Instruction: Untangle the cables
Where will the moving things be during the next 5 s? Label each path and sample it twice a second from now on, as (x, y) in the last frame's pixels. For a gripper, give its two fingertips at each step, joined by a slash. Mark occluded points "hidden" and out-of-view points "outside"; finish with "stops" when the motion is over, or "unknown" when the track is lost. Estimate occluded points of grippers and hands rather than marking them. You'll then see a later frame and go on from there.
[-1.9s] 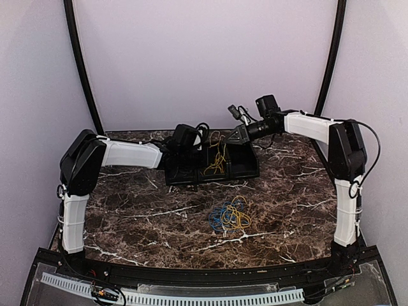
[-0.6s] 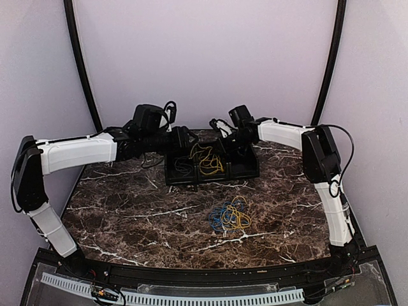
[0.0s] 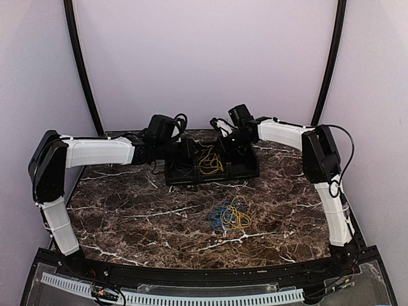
yellow cable: (237, 213) (237, 213) (237, 213) (237, 213) (237, 213) (236, 212) (236, 205) (235, 179) (237, 152) (252, 148) (243, 158)
yellow cable: (236, 219) (236, 219) (236, 219) (236, 219) (236, 219) (236, 219) (237, 217) (235, 207) (229, 192) (236, 205) (233, 218)
blue cable: (225, 217) (225, 217) (225, 217) (225, 217) (225, 217) (225, 217) (226, 214) (229, 199) (233, 183) (237, 209) (233, 228)
blue cable: (221, 219) (221, 219) (221, 219) (221, 219) (221, 219) (221, 219) (222, 217) (226, 201) (231, 185) (234, 215) (230, 235)
robot's left gripper: (190, 153)/(200, 151) (197, 150)/(198, 150) (213, 151)/(214, 151) (215, 160)/(221, 159) (205, 147)/(217, 145) (199, 152)/(212, 151) (219, 168)/(231, 173) (237, 180)/(243, 185) (231, 190)/(236, 192) (213, 207)/(217, 208) (217, 192)/(228, 202)
robot's right gripper: (214, 151)/(214, 151) (211, 153)/(216, 151) (241, 148)/(248, 145) (246, 167)/(251, 163) (241, 193)/(244, 186) (241, 199)/(241, 198) (240, 184)/(240, 183) (240, 154)/(240, 153) (255, 115)/(254, 115) (276, 72)/(276, 72) (264, 103)/(264, 102)

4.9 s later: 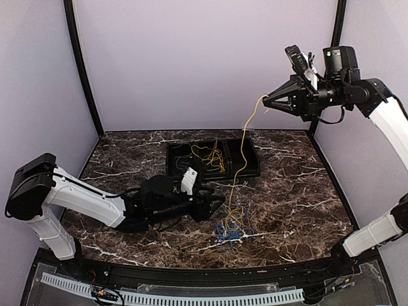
yellow cable: (244, 158) (238, 158) (232, 158) (219, 179) (210, 172) (205, 156) (200, 130) (197, 120) (212, 145) (214, 154) (213, 158)
yellow cable: (234, 218) (230, 217) (226, 217) (211, 208) (209, 203) (208, 202) (208, 203) (221, 210) stops
blue cable: (233, 228) (232, 228) (230, 228) (217, 214) (215, 210) (214, 212) (216, 220) stops
blue cable: (230, 235) (229, 235) (228, 235) (214, 226) (212, 223) (211, 224) (210, 227) stops
robot's left gripper: (214, 191)/(225, 200) (237, 178)/(249, 186) (234, 184)/(234, 184) (223, 160)/(224, 160) (225, 154)/(225, 154) (217, 140)/(218, 140) (214, 102)/(214, 102) (199, 76)/(200, 76) (218, 114)/(218, 114) (212, 122)/(213, 122) (213, 140)/(214, 140)
robot's right gripper: (265, 102)/(264, 102) (265, 101)/(265, 100) (264, 122)/(263, 115) (248, 197)/(246, 181) (220, 189)/(221, 175) (209, 200)/(207, 190) (211, 205)/(211, 204) (231, 199)/(232, 193) (254, 195)/(256, 185) (259, 191)/(262, 182) (259, 193)/(261, 184)

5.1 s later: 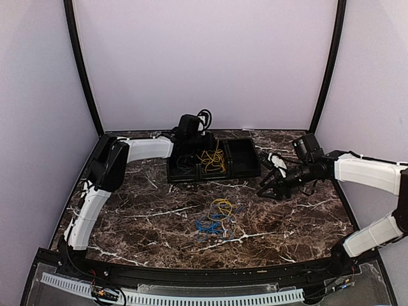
robot's left gripper: (214, 140)/(214, 140) (208, 143)/(218, 143) (201, 133)/(211, 135) (188, 142)/(199, 145) (184, 146)/(194, 146) (189, 153)/(195, 153) (199, 149)/(199, 149) (209, 157)/(210, 156) (193, 145)/(204, 144) (173, 154)/(185, 154) (177, 157)/(188, 158)
robot's right gripper: (258, 194)/(261, 185) (258, 195)/(261, 186) (258, 196)/(260, 187) (258, 197)/(260, 188) (257, 197)/(260, 188) (257, 197)/(260, 188) (257, 197)/(260, 188) (256, 199)/(258, 191) (236, 196)/(238, 189) (226, 201)/(227, 194) (226, 200)/(226, 200)

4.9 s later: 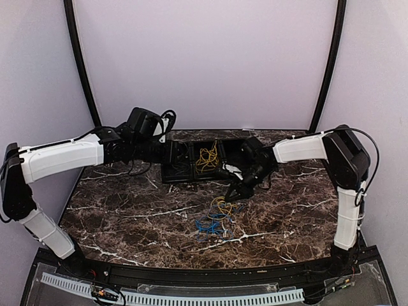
yellow cable: (221, 208) (222, 186) (224, 186) (223, 183) (208, 184) (204, 178) (212, 177) (213, 178) (212, 181) (215, 170) (217, 153)
robot's left gripper: (175, 155)/(186, 155) (209, 181)/(220, 187) (216, 180)/(223, 183) (213, 190)/(214, 190) (197, 186)/(198, 186) (191, 174)/(192, 174) (200, 177)/(201, 177) (203, 177)/(203, 178) (199, 175)/(206, 179) (202, 176)/(203, 177) (203, 173)/(206, 175)
robot's right gripper: (226, 201)/(226, 200) (226, 180)/(226, 180) (230, 181)/(230, 181) (232, 178)/(232, 177) (248, 154)/(248, 154) (246, 177)/(246, 170) (219, 171)/(218, 161) (212, 175)/(212, 168) (213, 169)/(213, 168) (214, 157)/(214, 157) (233, 132)/(233, 132)

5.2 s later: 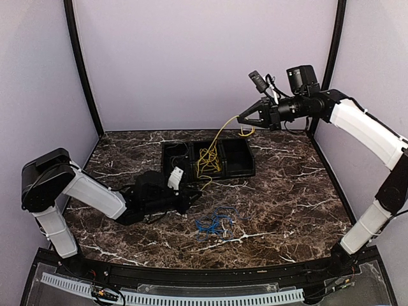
yellow cable: (218, 146) (218, 146) (225, 138) (218, 134) (210, 141) (205, 149) (206, 151) (208, 152) (209, 156) stops
robot's left gripper: (198, 191)/(202, 193) (191, 195)/(192, 196) (184, 180)/(185, 180) (198, 129)/(199, 129) (199, 136)/(200, 136) (193, 139)/(194, 139) (190, 143)/(190, 143) (202, 141)/(202, 141) (201, 150)/(205, 150) (184, 136)/(195, 135) (190, 161)/(201, 165)
robot's right gripper: (238, 121)/(238, 120) (242, 110)/(242, 110) (252, 98)/(252, 98) (224, 127)/(224, 127) (213, 136)/(213, 136) (204, 152)/(205, 152) (216, 144)/(220, 142) (227, 143)/(231, 140) (232, 153)/(236, 149) (243, 182)/(245, 176) (239, 218)/(241, 204)

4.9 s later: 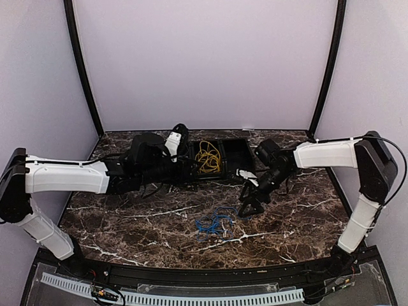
blue cable: (219, 221) (219, 221) (219, 214) (219, 196) (223, 176) (237, 142) (261, 115) (309, 86) (266, 100) (249, 117) (246, 128)
blue cable: (210, 228) (210, 228) (210, 228) (212, 220) (219, 212) (221, 207) (219, 199) hidden (190, 207) stops
robot's left gripper: (189, 159)/(200, 164) (177, 156)/(190, 161) (181, 168)/(194, 174) (211, 182)/(220, 191) (222, 186)/(228, 191) (224, 192)/(226, 195) (219, 200)/(222, 202) (197, 199)/(201, 202) (196, 179)/(206, 187) (187, 162)/(198, 169) (183, 164)/(194, 171)
robot's right gripper: (240, 215)/(241, 200) (236, 216)/(239, 208) (235, 202)/(235, 202) (231, 170)/(231, 170) (228, 148)/(228, 147) (256, 65)/(256, 65) (290, 36)/(290, 36) (314, 29)/(313, 29) (289, 56)/(289, 56) (260, 70)/(260, 70) (252, 82)/(252, 82)

